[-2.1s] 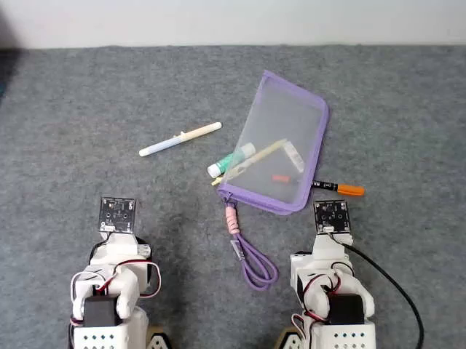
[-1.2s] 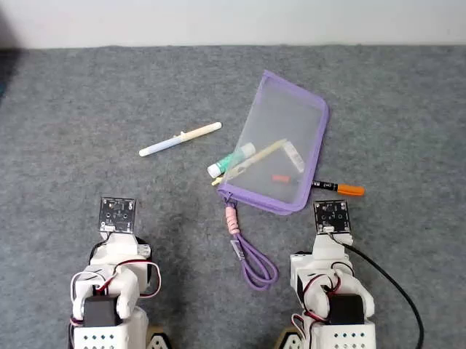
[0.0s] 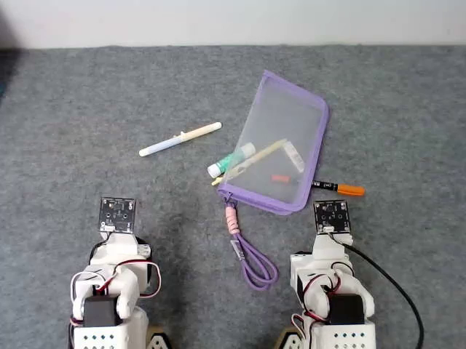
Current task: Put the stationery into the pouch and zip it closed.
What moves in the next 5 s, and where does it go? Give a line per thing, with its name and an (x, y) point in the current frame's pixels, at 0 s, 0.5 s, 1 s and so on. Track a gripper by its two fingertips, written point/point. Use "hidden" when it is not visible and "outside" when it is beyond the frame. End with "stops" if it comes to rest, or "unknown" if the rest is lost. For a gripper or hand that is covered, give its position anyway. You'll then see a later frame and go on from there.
right gripper: (321, 243)/(328, 243) (321, 243)/(328, 243) (321, 243)/(328, 243) (307, 244)/(314, 242) (291, 236)/(300, 232) (276, 222)/(287, 216) (261, 209)/(275, 200) (227, 214)/(248, 203) (226, 221)/(242, 212) (231, 218)/(239, 214) (236, 213)/(244, 209)

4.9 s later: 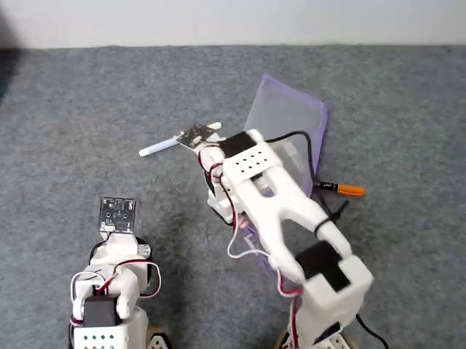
purple mesh zipper pouch: (277, 145) (272, 152) (264, 164) (266, 168) (266, 166) (268, 166) (268, 166) (267, 166) (261, 164) (255, 161) (257, 163)
left gripper: (119, 234)/(125, 234) (119, 234)/(125, 234) (119, 234)/(125, 234) (133, 215)/(143, 216) (165, 197)/(184, 202) (196, 199)/(223, 209) (204, 199)/(232, 210) (209, 196)/(235, 207) (208, 192)/(229, 208) (201, 187)/(224, 201) (204, 192)/(229, 204)
right gripper: (234, 214)/(242, 209) (244, 212)/(252, 207) (242, 225)/(250, 220) (244, 236)/(252, 229) (244, 228)/(253, 221) (249, 223)/(258, 217) (249, 223)/(258, 217) (247, 225)/(257, 218) (241, 228)/(251, 222) (242, 230)/(252, 224) (244, 226)/(254, 220)

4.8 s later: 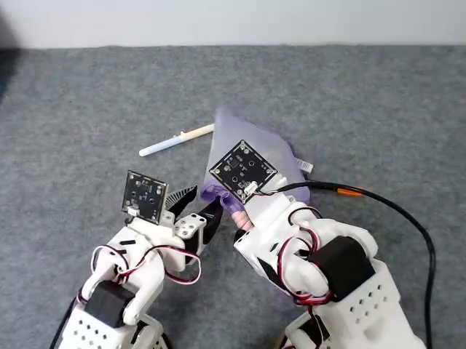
purple mesh zipper pouch: (254, 163) (261, 164) (261, 166) (256, 167) (254, 169) (254, 167) (254, 166) (272, 179) (258, 178) (235, 180) (197, 186)
green and white glue stick: hidden (230, 160) (230, 160) (230, 160) (230, 160) (230, 160) (230, 160) (230, 160) (224, 160) (216, 164) (202, 165)
left gripper: (197, 185)/(221, 198) (214, 203)/(241, 214) (205, 185)/(231, 193) (213, 201)/(240, 212) (217, 204)/(243, 217) (212, 196)/(236, 211) (211, 195)/(231, 211) (214, 195)/(224, 203) (189, 193)/(194, 194) (167, 196)/(172, 196) (136, 200)/(142, 200)
right gripper: (242, 230)/(252, 225) (248, 218)/(258, 212) (248, 222)/(257, 217) (246, 224)/(255, 217) (246, 226)/(257, 220) (249, 230)/(259, 223) (246, 235)/(255, 228) (247, 241)/(257, 236) (280, 231)/(289, 226) (305, 225)/(313, 220) (321, 230)/(356, 220)

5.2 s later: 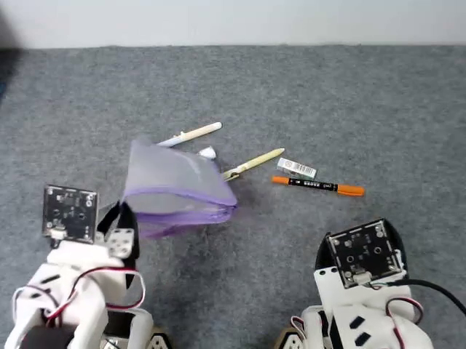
purple mesh zipper pouch: (174, 188) (172, 196) (179, 185) (179, 182) (162, 197) (148, 218) (150, 211) (152, 204) stops
green and white glue stick: (194, 164) (188, 155) (185, 140) stops
left gripper: (119, 201)/(125, 201) (118, 214)/(124, 214) (117, 201)/(140, 203) (121, 195)/(137, 201) (106, 205)/(115, 210) (90, 222)/(97, 224) (94, 221)/(101, 222) (104, 217)/(112, 217) stops
right gripper: (329, 233)/(383, 219) (329, 232)/(388, 220) (328, 232)/(390, 220) (328, 231)/(390, 220) (328, 231)/(380, 221) (323, 224)/(339, 220) (317, 206)/(331, 198) (315, 193)/(331, 180) (308, 198)/(323, 182) (309, 217)/(324, 196) (314, 206)/(327, 183)

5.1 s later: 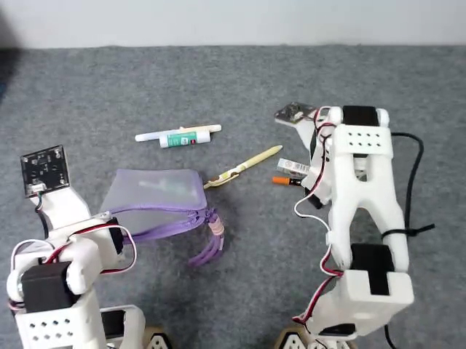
purple mesh zipper pouch: (152, 204) (152, 204) (152, 204) (152, 204) (153, 205) (153, 198) (152, 187) (151, 181) (151, 175) (152, 162) (151, 161)
green and white glue stick: (185, 138) (185, 138) (185, 138) (185, 138) (185, 138) (185, 138) (185, 138) (185, 138) (185, 138) hidden (177, 147)
white eraser with barcode sleeve: (297, 168) (297, 168) hidden hidden hidden hidden (199, 156) (146, 153) (136, 160) (136, 153) (141, 166)
left gripper: (104, 217)/(112, 217) (104, 217)/(112, 217) (104, 217)/(112, 217) (104, 217)/(112, 217) (105, 218)/(113, 220) (103, 207)/(111, 208) (101, 188)/(108, 189) (100, 179)/(108, 180) (102, 177)/(109, 178) (105, 174)/(112, 174) (106, 173)/(113, 174)
right gripper: (315, 204)/(328, 181) (301, 181)/(313, 162) (296, 175)/(307, 160) (294, 170)/(302, 157) (285, 176)/(294, 166) (249, 178)/(264, 170) (189, 167)/(209, 158) (136, 161)/(156, 151) (125, 166)/(145, 154) (122, 157)/(144, 142) (144, 164)/(169, 145)

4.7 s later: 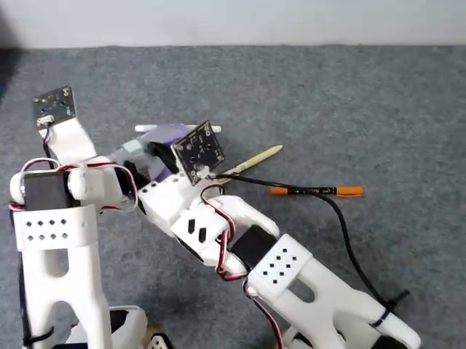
purple mesh zipper pouch: (152, 159) (150, 161) (150, 161) (150, 161) (150, 161) (150, 161) (150, 161) (152, 166) (158, 177) (165, 184) (172, 186)
white eraser with barcode sleeve: (136, 157) (144, 172) hidden hidden hidden hidden hidden hidden hidden (153, 193) (159, 197)
orange and black marker: (317, 191) (317, 191) (317, 191) (317, 191) (317, 191) (317, 191) (317, 191) hidden hidden (282, 202) (221, 165)
left gripper: (107, 172)/(114, 173) (106, 174)/(113, 174) (106, 174)/(113, 174) (106, 174)/(113, 174) (106, 174)/(113, 174) (106, 174)/(113, 174) (106, 174)/(113, 174) (105, 176)/(113, 176) (105, 180)/(113, 181) (111, 184)/(119, 185) (122, 182)/(129, 183)
right gripper: (126, 161)/(150, 143) (156, 165)/(182, 147) (180, 159)/(182, 153) (275, 156)/(279, 151) (281, 180)/(295, 169) (288, 196)/(304, 181) (294, 197)/(304, 185) (300, 192)/(306, 185) (301, 185)/(309, 182) (275, 168)/(290, 166) (211, 129)/(234, 125)

